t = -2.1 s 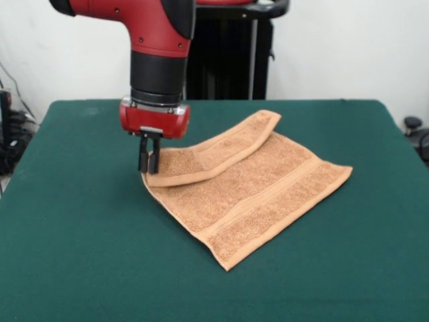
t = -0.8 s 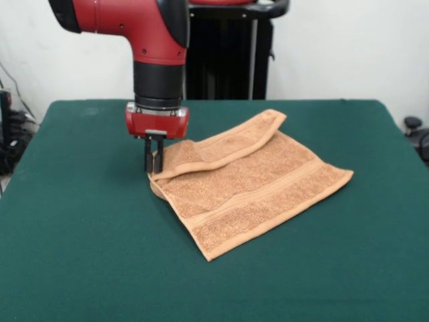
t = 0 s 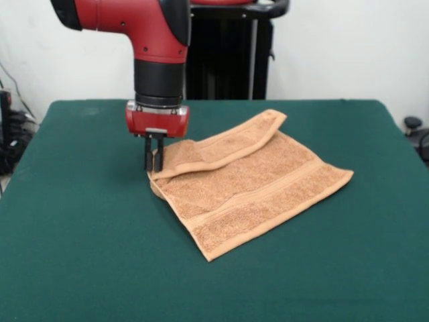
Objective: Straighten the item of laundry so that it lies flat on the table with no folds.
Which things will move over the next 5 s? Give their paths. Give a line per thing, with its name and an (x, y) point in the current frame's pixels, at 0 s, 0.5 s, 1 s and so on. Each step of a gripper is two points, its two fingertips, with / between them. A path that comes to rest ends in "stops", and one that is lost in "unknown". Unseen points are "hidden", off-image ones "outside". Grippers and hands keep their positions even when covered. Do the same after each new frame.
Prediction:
gripper: (157, 171)/(157, 171) (164, 170)/(145, 169) (165, 169)/(142, 167) (164, 159)/(140, 157) (166, 137)/(143, 133) (197, 133)/(173, 130) (246, 141)/(222, 139) (254, 159)/(231, 157) (242, 178)/(220, 176) stops

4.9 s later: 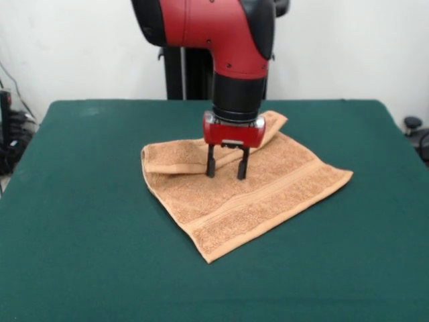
peach towel: (239, 180) (224, 181) (220, 182) stops
gripper: (240, 179)/(218, 176) (219, 179)/(197, 176) (173, 168)/(151, 163) (167, 164)/(144, 159) (180, 154)/(157, 150) (202, 142)/(178, 138) (235, 143)/(210, 140) (273, 143)/(247, 140) (286, 145)/(261, 142) (291, 151)/(267, 147) (302, 152)/(278, 148)

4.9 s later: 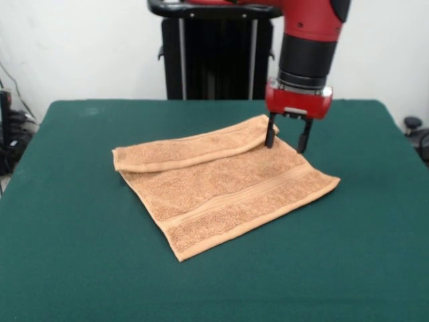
gripper: (299, 152)/(275, 148) (316, 154)/(291, 150) (307, 163)/(284, 157) (290, 174)/(268, 169) (290, 171)/(268, 166) (294, 160)/(272, 155) (303, 150)/(281, 146) (301, 151)/(280, 146) (298, 158)/(277, 154) (298, 158)/(277, 153) (288, 146)/(267, 142)

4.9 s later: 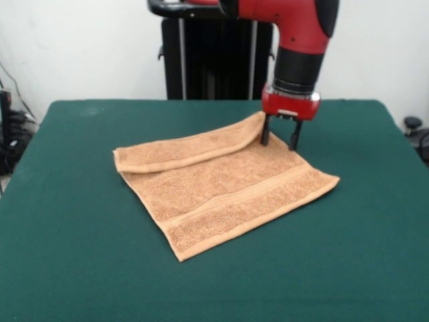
peach towel: (220, 182) (220, 181) (220, 181) (218, 179) (214, 177) stops
gripper: (292, 150)/(271, 146) (279, 133)/(259, 129) (274, 126)/(255, 122) (259, 121)/(240, 118) (230, 120)/(211, 116) (224, 121)/(205, 118) (229, 120)/(210, 116) (234, 121)/(217, 117) (224, 120)/(224, 120) (221, 121)/(221, 121) (217, 120)/(217, 120)

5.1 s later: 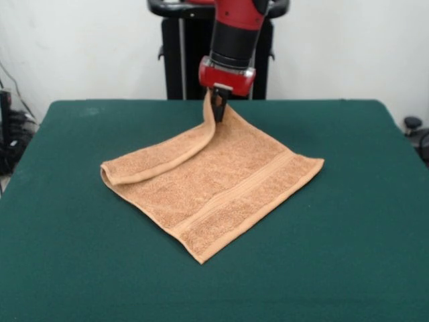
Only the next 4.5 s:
gripper: (217, 120)/(217, 120) (213, 124)/(213, 124) (208, 130)/(208, 130) (207, 132)/(207, 132) (193, 126)/(193, 126) (160, 107)/(160, 107) (157, 105)/(157, 105) (171, 102)/(171, 102) (204, 79)/(204, 79) (239, 72)/(239, 72)

